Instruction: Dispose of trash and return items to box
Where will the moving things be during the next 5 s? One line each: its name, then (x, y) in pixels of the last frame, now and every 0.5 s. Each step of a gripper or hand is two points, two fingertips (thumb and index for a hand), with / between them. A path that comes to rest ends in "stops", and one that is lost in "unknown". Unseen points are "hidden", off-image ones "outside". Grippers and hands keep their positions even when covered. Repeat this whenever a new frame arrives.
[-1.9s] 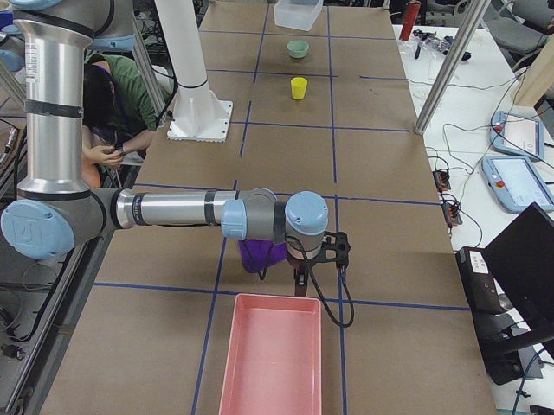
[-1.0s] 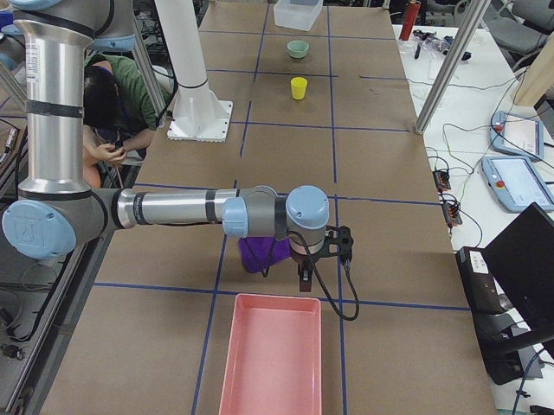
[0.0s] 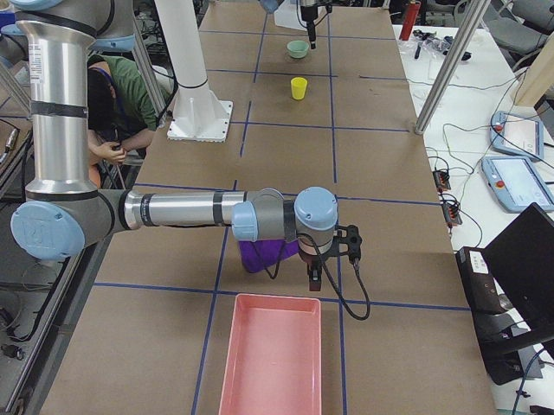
yellow cup: (299, 88) (299, 88) (299, 88) (299, 88) (305, 75) (311, 61) (318, 45) (328, 20) hidden hidden hidden
hand on the left: (119, 144)/(125, 151) (115, 146)/(123, 151) (116, 148)/(124, 151) (115, 145)/(124, 150) (111, 153)/(118, 160) (106, 160)/(112, 169) (104, 166)/(107, 176) (106, 166)/(105, 176) outside outside outside
hand on the right: (114, 151)/(111, 160) (116, 151)/(112, 160) (117, 153)/(113, 162) (116, 152)/(113, 161) (111, 156)/(109, 165) (105, 159)/(106, 169) (102, 163)/(103, 173) (103, 167)/(101, 176) (106, 169)/(104, 178) (110, 169)/(109, 178) (115, 169)/(114, 179)
robot's left gripper: (311, 46)/(313, 53) (300, 68)/(302, 77) (296, 77)/(297, 85) (295, 83)/(297, 89) (296, 86)/(296, 86) (307, 65)/(307, 65) (317, 44)/(317, 44) (329, 20)/(329, 20) outside/(334, 0) outside outside
robot's right gripper: (314, 254)/(315, 285) (315, 248)/(316, 278) (318, 244)/(319, 275) (318, 244)/(319, 274) (319, 241)/(320, 271) (320, 231)/(319, 260) (314, 220)/(312, 247) (292, 212)/(290, 236) (276, 210)/(276, 231) (269, 210)/(270, 230) (267, 217)/(268, 224)

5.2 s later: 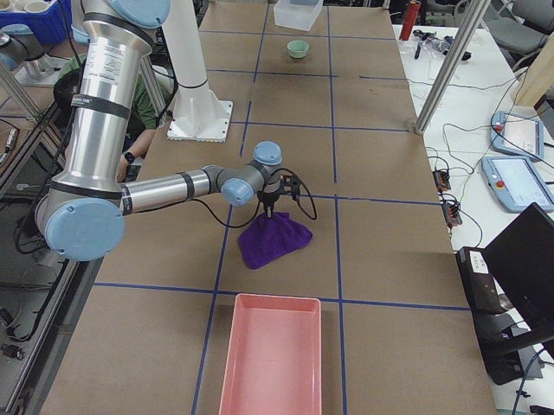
yellow cup: hidden hidden hidden hidden (297, 3) (297, 5) (297, 9) (297, 13) stops
purple cloth: (273, 239) (279, 223) (286, 207) (293, 191) (296, 196) (298, 199) (299, 201) (300, 203) (302, 215) (304, 258) (294, 320)
hand on the right: (117, 169)/(116, 179) (115, 169)/(115, 178) (113, 169)/(114, 178) (111, 169)/(113, 177) (108, 168)/(110, 177) (106, 168)/(109, 178) (105, 168)/(108, 179) (104, 168)/(108, 180) (102, 169)/(106, 181) stops
robot's left gripper: outside outside outside outside (298, 1)/(298, 2) (296, 8)/(295, 8) (296, 10)/(295, 12) (302, 5)/(300, 10) outside outside (317, 13)/(314, 19)
robot's right gripper: (269, 217)/(270, 218) (280, 194)/(280, 195) (284, 166)/(284, 167) (292, 172)/(292, 173) (296, 176)/(296, 177) (297, 178)/(297, 179) (297, 180)/(298, 181) (298, 183)/(298, 184) (300, 190)/(300, 191) (306, 238)/(307, 239) (299, 309)/(300, 311)

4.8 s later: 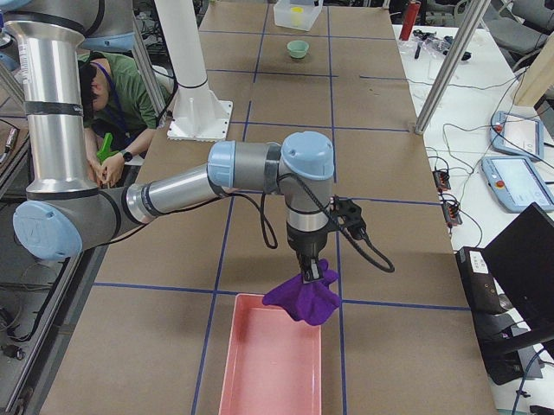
pale green bowl: (298, 49) (298, 49) (298, 49) (298, 49) (298, 49) (296, 44) (295, 38) (296, 31) (308, 17) (318, 6) hidden
purple cloth: (305, 296) (279, 352) (276, 357) stops
hand on the left: (100, 168)/(102, 181) (98, 166)/(103, 180) (99, 166)/(103, 180) (100, 167)/(104, 180) (101, 167)/(104, 180) (102, 165)/(104, 180) (103, 164)/(104, 180) (104, 162)/(104, 179) (104, 162)/(104, 177) (106, 161)/(104, 176) (110, 160)/(107, 175)
robot's left gripper: (319, 4)/(316, 10) (312, 20)/(310, 25) (307, 33)/(305, 38) (302, 43)/(300, 49) (300, 48)/(300, 50) (299, 48)/(299, 48) (293, 41)/(293, 41) (296, 35)/(296, 35) (308, 20)/(308, 21) (319, 2)/(319, 2) outside
robot's right gripper: (307, 280)/(307, 281) (286, 326)/(288, 338) (282, 304)/(287, 339) (288, 274)/(290, 309) (296, 249)/(295, 283) (297, 236)/(298, 268) (294, 240)/(296, 270) (292, 261)/(295, 291) (294, 271)/(298, 301) (297, 260)/(299, 291) (297, 259)/(297, 290)

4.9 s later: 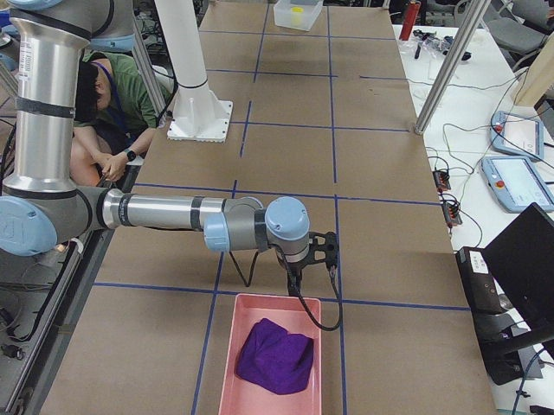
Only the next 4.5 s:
hand on the left: (110, 160)/(106, 176) (112, 160)/(110, 175) (115, 161)/(114, 175) stops
robot's left gripper: outside outside outside outside outside outside outside outside outside/(309, 1) outside/(308, 2)

